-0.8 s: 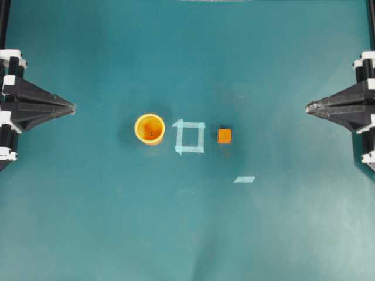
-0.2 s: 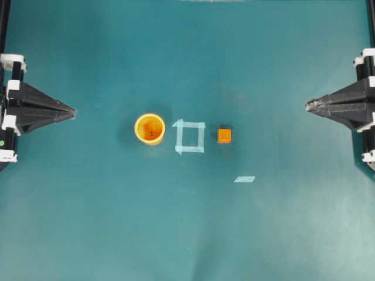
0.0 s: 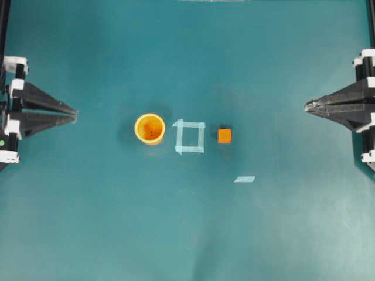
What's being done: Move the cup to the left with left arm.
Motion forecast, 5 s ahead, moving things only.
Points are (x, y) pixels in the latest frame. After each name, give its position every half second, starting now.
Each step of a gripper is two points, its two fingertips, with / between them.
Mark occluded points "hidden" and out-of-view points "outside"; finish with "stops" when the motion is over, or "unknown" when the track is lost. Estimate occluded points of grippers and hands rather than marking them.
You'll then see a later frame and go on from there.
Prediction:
orange cup: (150, 129) (150, 129) (150, 129) (150, 129) (150, 129) (150, 129) (151, 129) (150, 129) (139, 128) (115, 128) (91, 128)
robot's left gripper: (81, 110)/(79, 122) (91, 108)/(88, 139) (110, 102)/(109, 144) (129, 109)/(129, 148) (143, 110)/(143, 148) (152, 111)/(152, 149) (160, 115)/(160, 148) (161, 116)/(161, 147) (147, 117)/(147, 146) (127, 116)/(127, 146) (102, 114)/(101, 145)

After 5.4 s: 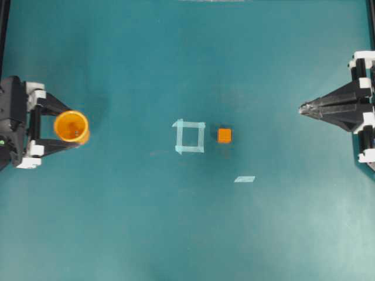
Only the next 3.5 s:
orange cup: (72, 128) (67, 130) (61, 133) (60, 133) (61, 133) (61, 132) stops
robot's left gripper: (82, 114)/(81, 144) (73, 112)/(71, 143) (72, 120)/(69, 151) (72, 120)/(69, 151) (73, 120)/(69, 152) (73, 120)/(70, 151) stops

